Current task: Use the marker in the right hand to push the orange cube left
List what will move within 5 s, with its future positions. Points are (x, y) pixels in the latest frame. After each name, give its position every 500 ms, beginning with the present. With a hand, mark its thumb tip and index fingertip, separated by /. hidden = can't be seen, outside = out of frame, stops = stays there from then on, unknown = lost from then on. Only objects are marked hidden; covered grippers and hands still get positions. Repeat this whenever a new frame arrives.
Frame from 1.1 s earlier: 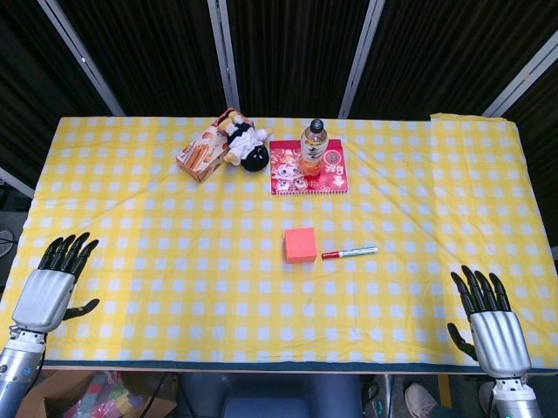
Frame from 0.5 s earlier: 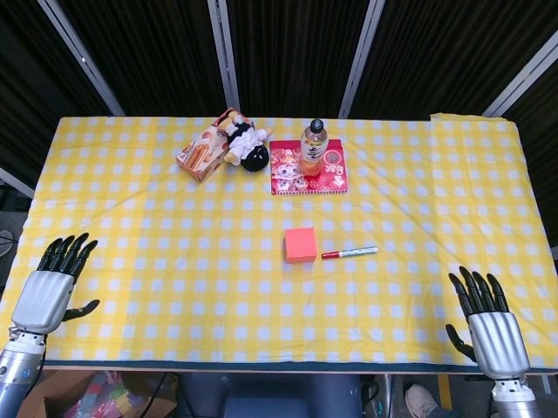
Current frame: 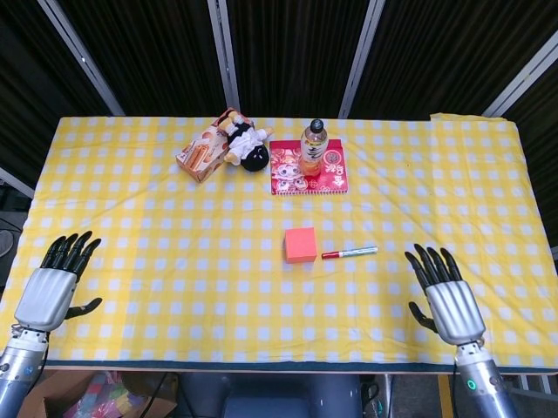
orange cube: (301, 245) (301, 245) (301, 245) (301, 245) (301, 245) (301, 245) (301, 245) (298, 245) (282, 248) (271, 249) (271, 249)
marker with red cap: (350, 253) (350, 253) (350, 253) (350, 253) (350, 253) (346, 251) (356, 241) (349, 245) (326, 248) stops
right robot hand: (412, 303)/(406, 253) (368, 264)/(365, 231) (355, 262)/(351, 232) (351, 260)/(348, 235) (347, 258)/(346, 245) (343, 255)/(344, 246) (351, 246)/(353, 236) (344, 249)/(346, 240) (321, 252)/(322, 243) (321, 254)/(322, 246) (323, 256)/(324, 247)

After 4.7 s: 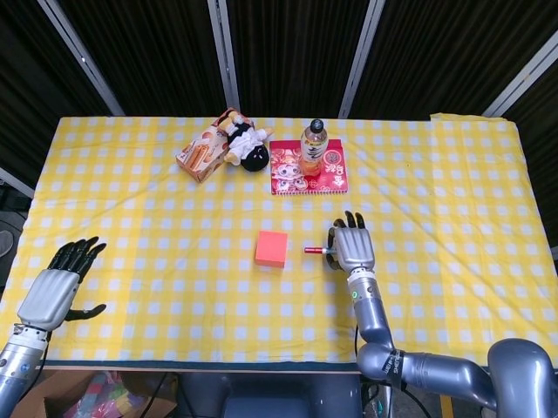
orange cube: (271, 249) (271, 249) (255, 249) (243, 248) (242, 247) (242, 247) (214, 252) (210, 254) stops
marker with red cap: (332, 251) (323, 252) (299, 256) (296, 255) (311, 253) (291, 250) (262, 253) (265, 253) (318, 245) (354, 251) (360, 250)
right robot hand: (329, 255)/(330, 246) (319, 256)/(320, 248) (295, 260)/(297, 251) (292, 259)/(293, 250) (307, 256)/(309, 247) (287, 254)/(289, 246) (257, 258)/(259, 249) (261, 257)/(263, 248) (313, 249)/(315, 240) (351, 256)/(352, 247) (362, 255)/(360, 237)

